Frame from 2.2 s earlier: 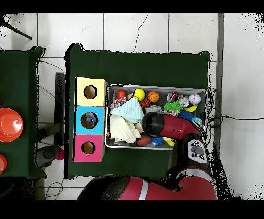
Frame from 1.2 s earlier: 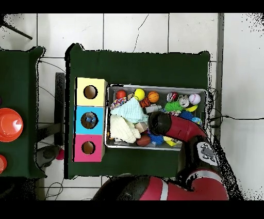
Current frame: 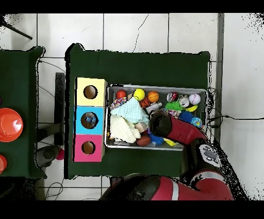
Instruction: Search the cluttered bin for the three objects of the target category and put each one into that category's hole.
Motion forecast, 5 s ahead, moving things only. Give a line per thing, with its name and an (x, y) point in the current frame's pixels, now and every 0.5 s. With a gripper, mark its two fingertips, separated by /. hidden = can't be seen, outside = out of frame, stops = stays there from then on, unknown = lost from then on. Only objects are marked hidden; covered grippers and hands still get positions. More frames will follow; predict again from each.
multicolored patterned pouch: (173, 114) (173, 114) (173, 114) (173, 113) (173, 112) (173, 112) (174, 111) (177, 111) stops
magenta bowl: hidden hidden (0, 72) (0, 70) (0, 69) (0, 68) (0, 65) (0, 63) (0, 64) (0, 67) (0, 70)
gripper: (157, 114)/(164, 116) (157, 114)/(164, 116) (158, 113)/(165, 115) (159, 113)/(167, 114) (162, 112)/(165, 112) (162, 112)/(165, 112) (162, 111)/(166, 112) (166, 110)/(166, 110) (167, 108)/(167, 108) stops

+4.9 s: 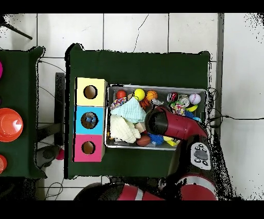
small orange basketball: (152, 96) (153, 96) (162, 105) (161, 104) hidden hidden hidden hidden (159, 104) (159, 104) hidden
crushed silver can: (157, 105) (156, 108) hidden hidden hidden (155, 112) (155, 112) (155, 112) (155, 112) (155, 112) hidden
multicolored patterned pouch: (178, 109) (178, 108) (179, 105) (173, 100) (169, 100) (167, 100) hidden hidden (170, 100) hidden hidden
magenta bowl: (0, 70) hidden hidden hidden hidden hidden hidden hidden hidden (0, 83) (0, 80)
gripper: (167, 107)/(167, 107) (168, 108)/(168, 108) (167, 107)/(167, 107) (164, 107)/(164, 107) (163, 110)/(163, 110) (165, 111)/(165, 111) (169, 107)/(169, 107) (165, 96)/(165, 96) (154, 89)/(154, 89) (133, 87)/(133, 87) (111, 85)/(111, 85)

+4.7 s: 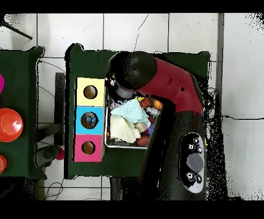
magenta bowl: (0, 83) (0, 78) (0, 73) (0, 67) (0, 62) (0, 58) (0, 55) hidden hidden hidden hidden
gripper: (122, 87)/(122, 87) (103, 85)/(103, 85) (102, 86)/(102, 86) (105, 89)/(105, 89) (104, 93)/(104, 93) (102, 94)/(102, 94) (100, 95)/(100, 95) (98, 95)/(98, 95) (95, 94)/(95, 94) (94, 97)/(94, 97) (96, 109)/(96, 109)

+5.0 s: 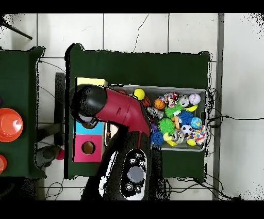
magenta bowl: hidden (0, 58) (10, 62) (17, 64) (24, 62) (62, 53) (83, 53) hidden hidden hidden hidden
gripper: (96, 110)/(96, 110) (98, 116)/(98, 116) (98, 116)/(98, 116) (95, 116)/(95, 116) (95, 116)/(95, 116) (94, 115)/(94, 115) (91, 115)/(91, 115) (89, 116)/(89, 116) (86, 113)/(94, 118) (86, 113)/(94, 118) (92, 115)/(101, 119)

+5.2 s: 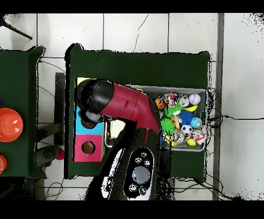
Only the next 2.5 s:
gripper: (99, 112)/(107, 116) (123, 98)/(132, 103) (141, 92)/(141, 92) (156, 60)/(156, 60) (168, 48)/(168, 48) (176, 48)/(176, 48)

